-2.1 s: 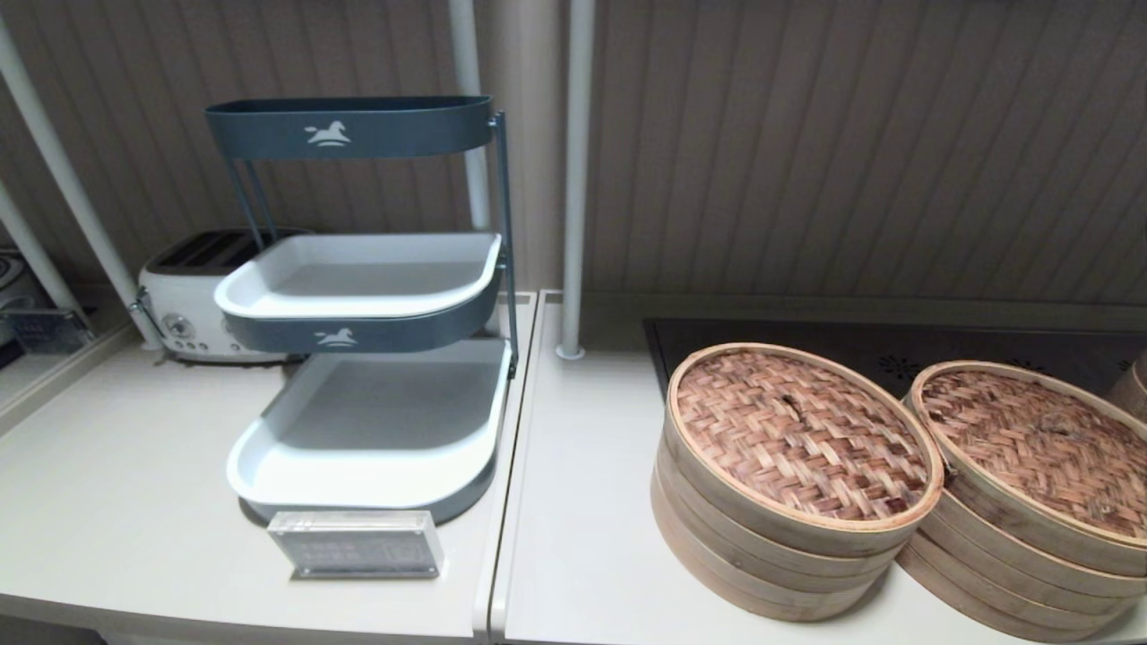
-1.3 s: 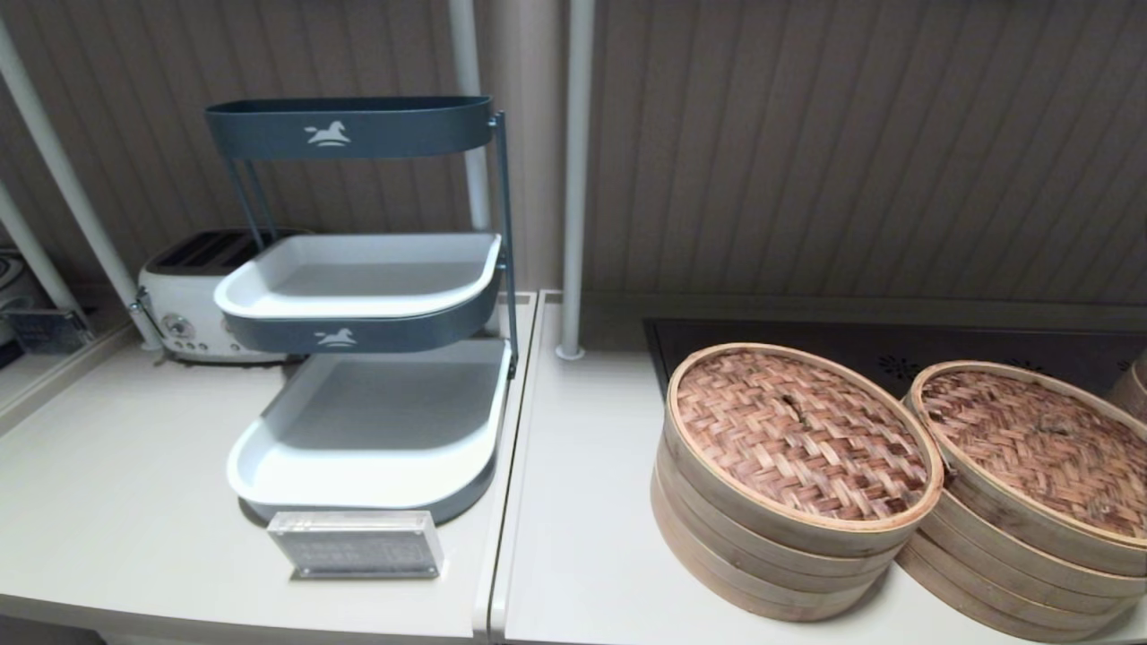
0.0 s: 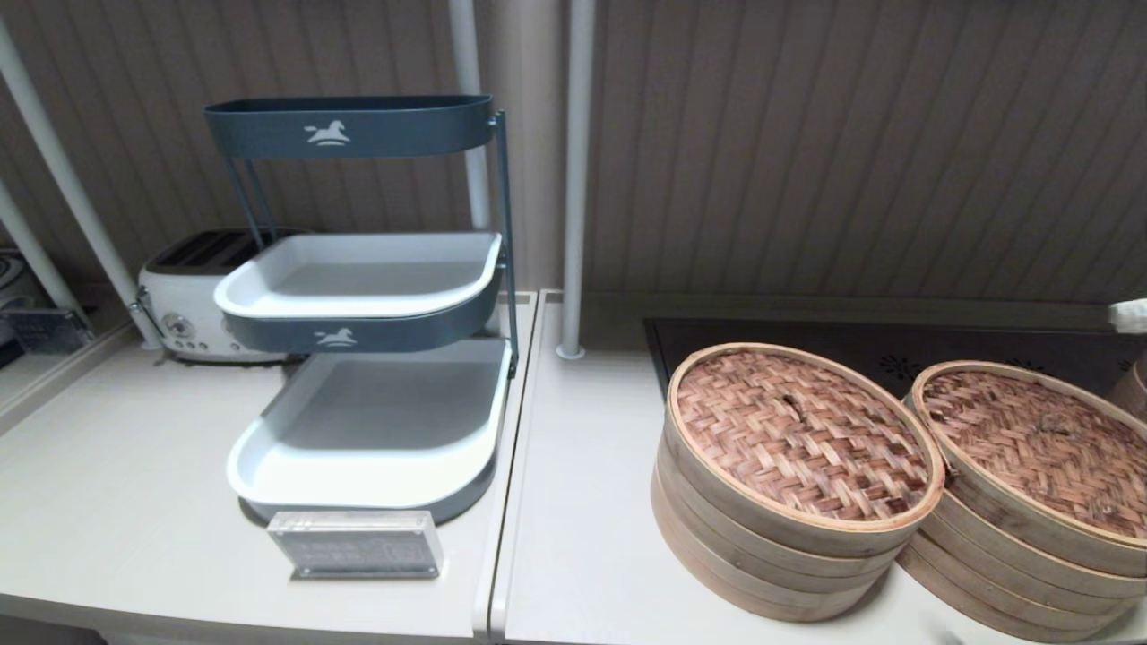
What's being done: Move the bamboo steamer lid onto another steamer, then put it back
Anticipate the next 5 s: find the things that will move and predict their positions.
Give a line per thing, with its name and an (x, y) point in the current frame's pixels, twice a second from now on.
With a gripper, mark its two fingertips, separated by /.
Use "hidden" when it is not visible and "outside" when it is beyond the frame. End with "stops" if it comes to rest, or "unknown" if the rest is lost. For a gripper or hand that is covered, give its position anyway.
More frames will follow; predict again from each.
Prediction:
robot's right gripper: (1102, 315)/(1107, 315) (911, 324)/(914, 323) (819, 360)/(844, 356) (780, 384)/(835, 372) (757, 393)/(824, 373) (756, 407)/(827, 384) (757, 412)/(830, 388) (770, 410)/(820, 393) (793, 401)/(795, 400) (794, 395)/(797, 394) (802, 382)/(804, 381)

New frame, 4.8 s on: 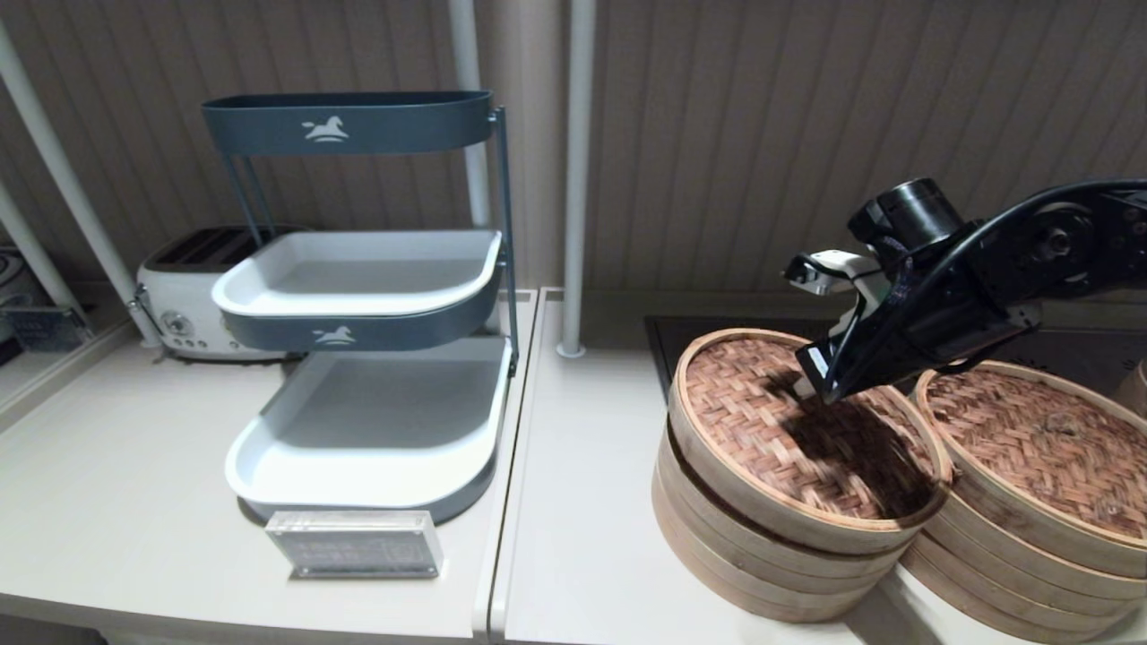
woven bamboo steamer lid: (810, 439) (818, 424) (840, 413) (871, 399) (911, 388) (959, 385) (1012, 393) (1047, 410) (1072, 422) (1086, 428) (1091, 436)
robot's right gripper: (800, 387)/(802, 386) (810, 370)/(812, 369) (829, 358)/(831, 357) (854, 337)/(856, 336) (900, 325)/(903, 324) (947, 325)/(951, 324) (1003, 333)/(1007, 332) (1047, 354)/(1051, 354) (1063, 371)/(1067, 371) (1074, 375)/(1078, 375) (1097, 386)/(1101, 386)

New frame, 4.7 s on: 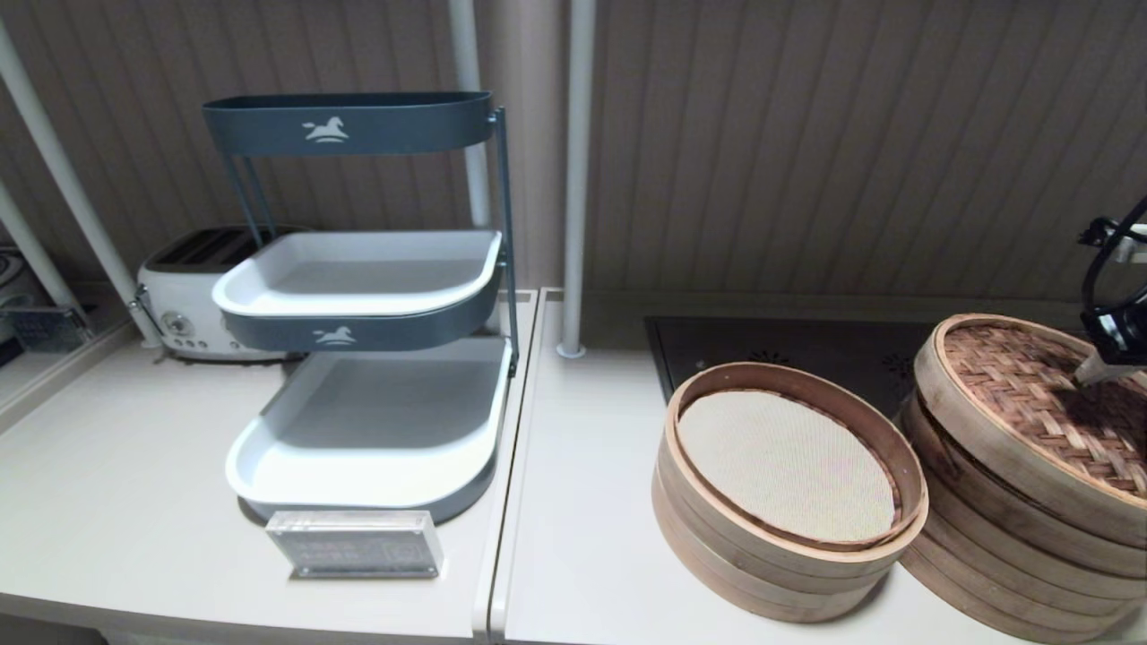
robot's right gripper: (1083, 378)/(1087, 378) (1097, 387)/(1101, 387) (1097, 392)/(1100, 392) (1082, 389)/(1085, 389) (1073, 387)/(1077, 387) (1074, 387)/(1078, 387) (1074, 383)/(1078, 383) (1075, 384)/(1079, 384) (1052, 387)/(1097, 388) (1041, 376)/(1126, 378) (1085, 346)/outside

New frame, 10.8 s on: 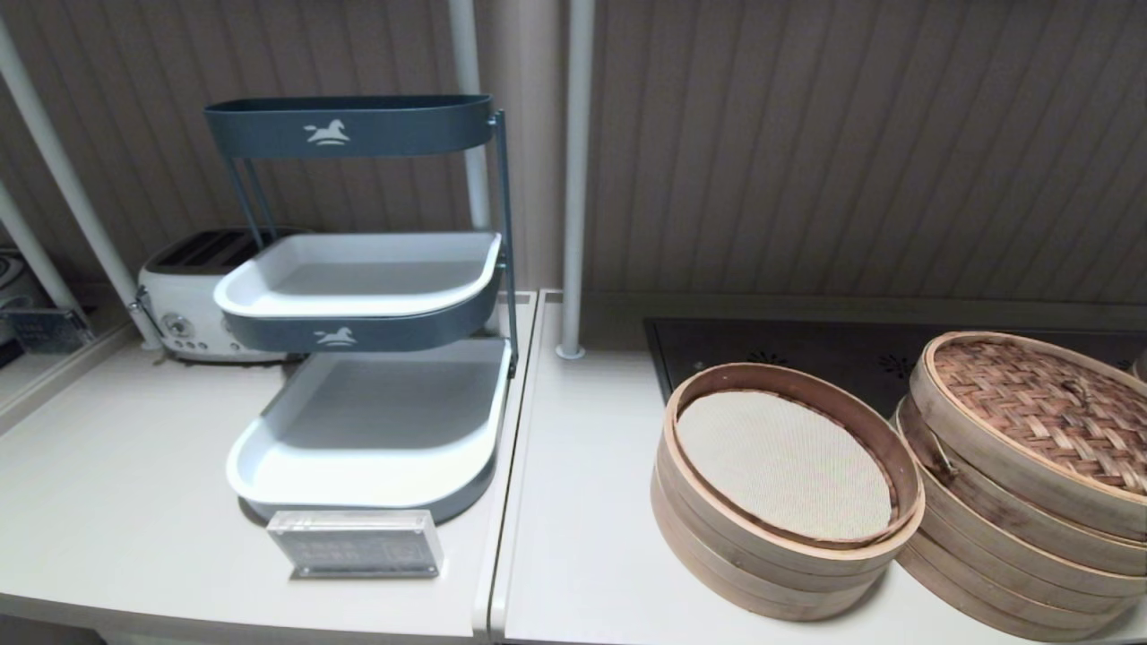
robot's right gripper: outside outside outside outside (1144, 337)/outside (1078, 362)/outside (1047, 379)/outside (1037, 382)/outside (1034, 384)/outside (1031, 385)/(1145, 415) (1071, 399)/(1099, 407)

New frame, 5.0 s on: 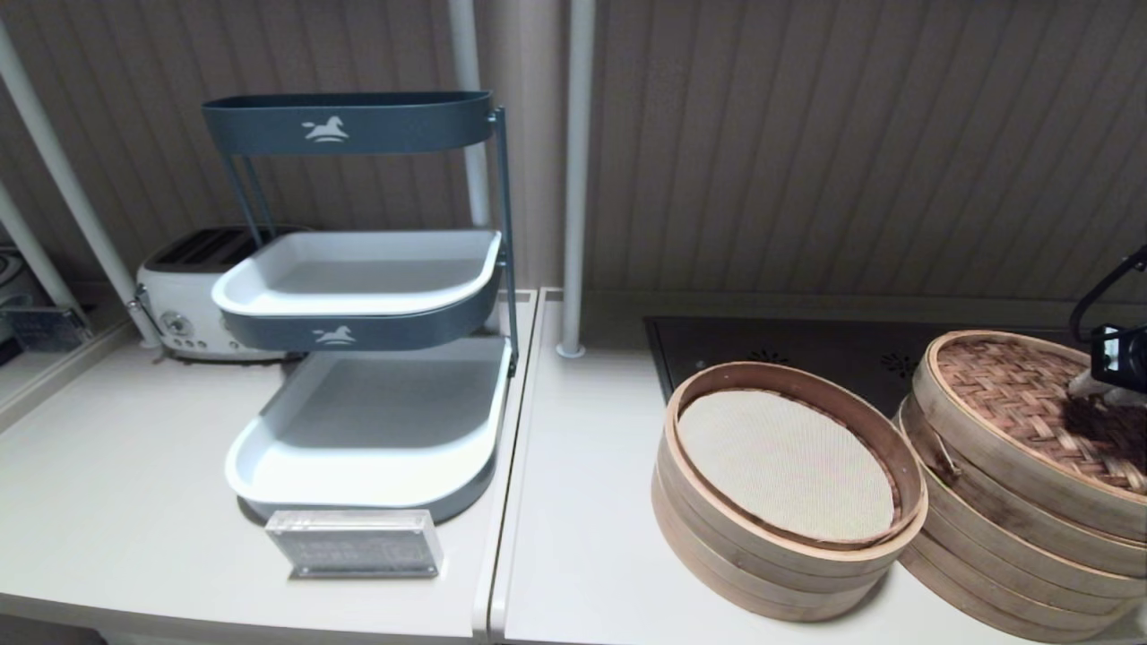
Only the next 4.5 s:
woven bamboo steamer lid: (1073, 446) (1075, 435) (1077, 424) (1077, 413) (1043, 402) (990, 393) (929, 393) (865, 409) (845, 414) (828, 419)
robot's right gripper: (1071, 399)/(1099, 407) (1063, 400)/(1068, 402) (1076, 371)/(1080, 372) (1064, 358)/(1069, 360) (1027, 349)/(1031, 350) (979, 336)/(983, 336) (910, 336)/(914, 336) (850, 355)/(853, 355) (826, 356)/(829, 356) (813, 364)/(817, 364)

